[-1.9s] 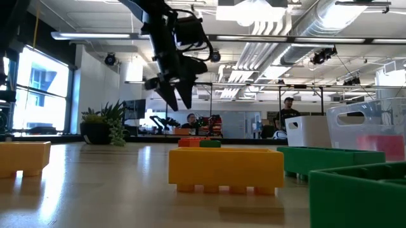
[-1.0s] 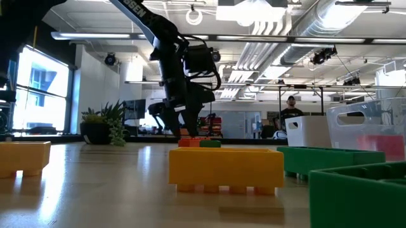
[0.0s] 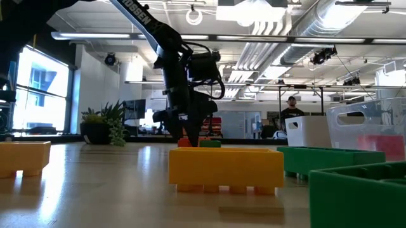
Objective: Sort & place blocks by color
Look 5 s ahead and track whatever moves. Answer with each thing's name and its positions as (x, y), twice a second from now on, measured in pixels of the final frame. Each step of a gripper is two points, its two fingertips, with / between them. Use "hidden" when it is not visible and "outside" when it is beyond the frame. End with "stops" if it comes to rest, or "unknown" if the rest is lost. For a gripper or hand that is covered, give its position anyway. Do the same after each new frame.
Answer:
red toy block: (191, 143) (194, 139) (196, 127) (190, 83) (184, 39) hidden hidden hidden hidden (263, 16) (346, 54)
robot's left gripper: (183, 148)/(194, 148) (188, 149)/(192, 148) (191, 135)/(194, 129) (184, 99)/(184, 91) (181, 48)/(179, 36) (180, 17)/(177, 2) outside outside outside (223, 5)/outside (225, 12)/outside
robot's right gripper: outside outside outside (326, 69)/(351, 71) (282, 45)/(301, 48) outside/(248, 2) outside outside outside (273, 14)/(270, 19) (359, 60)/(354, 62)

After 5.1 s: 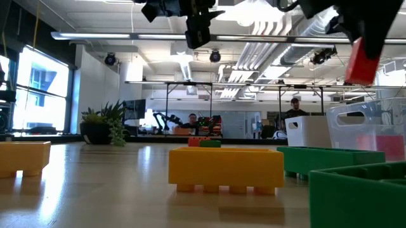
red toy block: (362, 62) (403, 92) hidden hidden hidden hidden hidden hidden hidden hidden hidden
robot's left gripper: (225, 11)/outside (225, 34)/(227, 13) (178, 81)/(183, 72) (158, 76)/(159, 67) (135, 60)/(134, 52) (127, 47)/(126, 38) (124, 48)/(122, 41) (124, 51)/(122, 44) stops
robot's right gripper: (370, 61)/(365, 63) outside outside (377, 78)/(382, 81) (290, 28)/(301, 43) outside/(244, 2) outside outside/(236, 23) (253, 41)/(284, 62) (276, 91)/(310, 103) (286, 135)/(322, 139)

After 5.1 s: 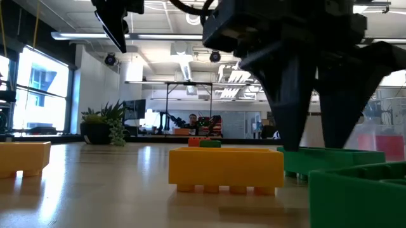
green toy block: (330, 163) (334, 162) (293, 128) (284, 87) (279, 65) (288, 78) (305, 96) (322, 115) hidden hidden hidden
robot's left gripper: (124, 52)/(122, 46) (124, 52)/(122, 46) (123, 52)/(123, 46) (125, 51)/(125, 46) (118, 52)/(120, 46) (113, 49)/(116, 42) (112, 47)/(116, 40) (109, 44)/(114, 35) (105, 38)/(109, 25) (90, 25)/(93, 8) (53, 20)/outside
robot's right gripper: (293, 149)/(330, 151) (320, 178)/(342, 176) (287, 137)/(300, 136) (275, 80)/(282, 79) (279, 69)/(285, 67) (286, 80)/(290, 78) (318, 103)/(321, 100) (328, 117)/(331, 113) (324, 119)/(328, 114) (311, 112)/(316, 108) (287, 93)/(293, 92)

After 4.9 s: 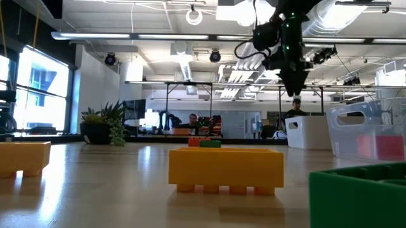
yellow toy block: hidden hidden hidden hidden hidden hidden (25, 124) (81, 80) (129, 39) (155, 13) hidden
robot's left gripper: (63, 19)/outside (6, 39)/outside outside outside outside outside outside (93, 93)/(88, 83) (132, 53)/(126, 36) (163, 22)/(158, 4) outside
robot's right gripper: (291, 97)/(297, 96) (280, 84)/(286, 83) (280, 85)/(285, 84) (277, 84)/(282, 83) (276, 84)/(281, 83) (276, 83)/(280, 84) (267, 76)/(272, 82) (255, 66)/(257, 75) (231, 43)/(227, 52) outside/(196, 8) outside

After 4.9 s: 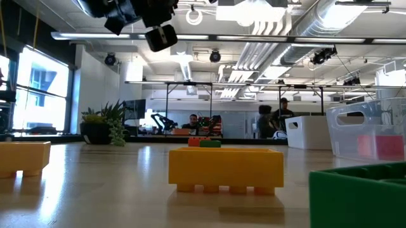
robot's left gripper: outside outside outside outside (194, 18)/outside (189, 37)/(183, 17) (189, 50)/(184, 32) (189, 50)/(184, 32) (189, 53)/(185, 36) (169, 81)/(168, 70) (164, 77)/(164, 69)
robot's right gripper: outside outside outside outside (221, 16)/(221, 23) (360, 16)/(359, 24) outside outside outside outside (308, 59)/(320, 60)

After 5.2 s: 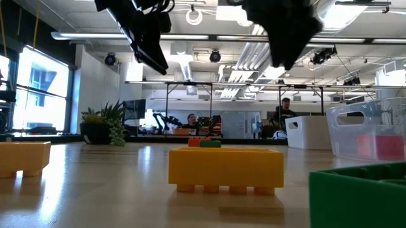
red toy block: (199, 142) (199, 142) (199, 142) (199, 142) (199, 142) (199, 142) (199, 142) (202, 142) (205, 142) (208, 129) (210, 118)
robot's left gripper: (165, 73)/(167, 69) (161, 74)/(164, 74) (153, 79)/(159, 77) (146, 81)/(154, 80) (145, 81)/(153, 80) (145, 81)/(153, 80) (145, 81)/(153, 80) (145, 81)/(153, 80) (146, 82)/(153, 80) (142, 84)/(149, 83) (132, 88)/(139, 87)
robot's right gripper: (277, 68)/(287, 70) (229, 77)/(237, 81) (208, 70)/(214, 72) (200, 50)/(204, 52) (193, 69)/(198, 71) (193, 97)/(196, 99) (195, 127)/(197, 127) (200, 143)/(202, 142) (206, 143)/(207, 142) (211, 128)/(214, 128) (216, 118)/(219, 118)

